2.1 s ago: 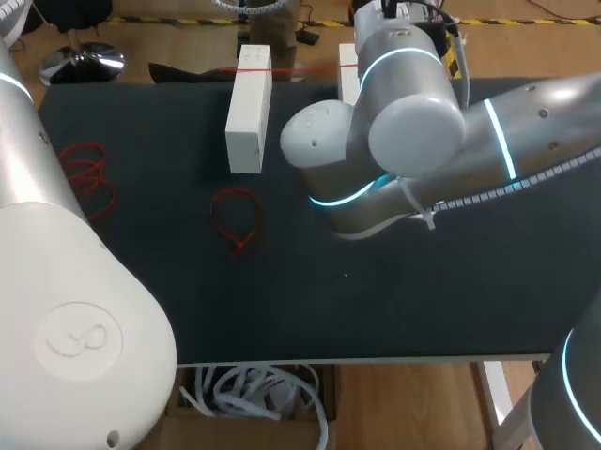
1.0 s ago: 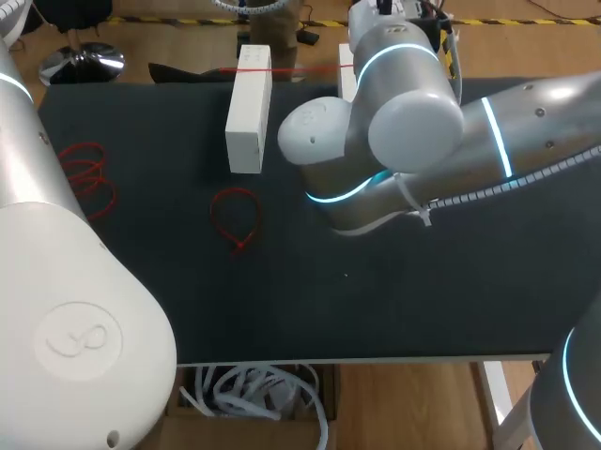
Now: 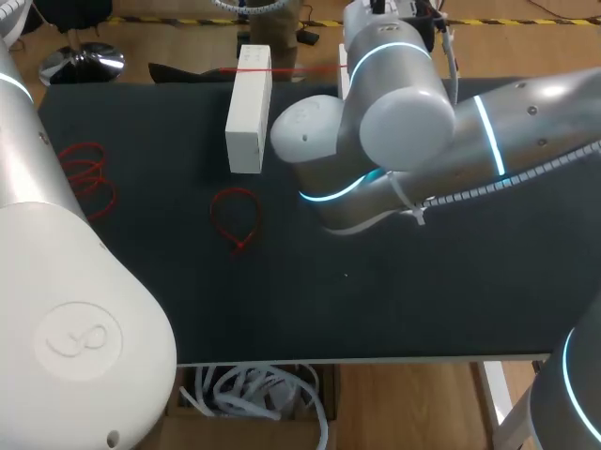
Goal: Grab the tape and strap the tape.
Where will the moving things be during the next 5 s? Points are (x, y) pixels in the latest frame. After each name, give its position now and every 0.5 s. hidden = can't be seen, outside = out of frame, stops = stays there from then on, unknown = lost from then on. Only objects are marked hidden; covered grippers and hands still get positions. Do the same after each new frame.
robot's right gripper: outside outside outside outside outside outside outside outside outside outside (384, 16)

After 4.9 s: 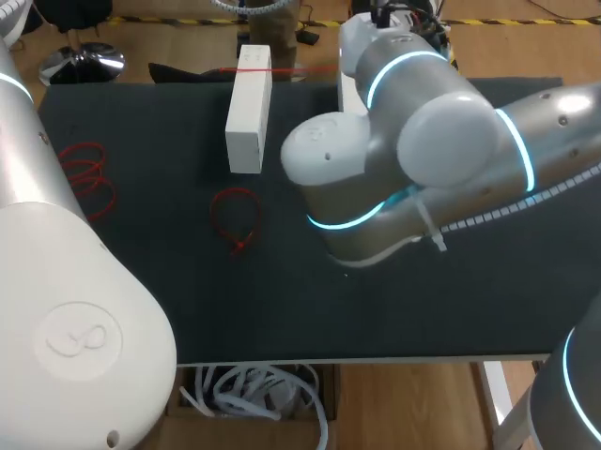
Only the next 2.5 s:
red cable tie: hidden hidden (385, 11) (329, 9) (197, 28) (150, 77)
robot's right gripper: (378, 15) (416, 18) (427, 23) stops

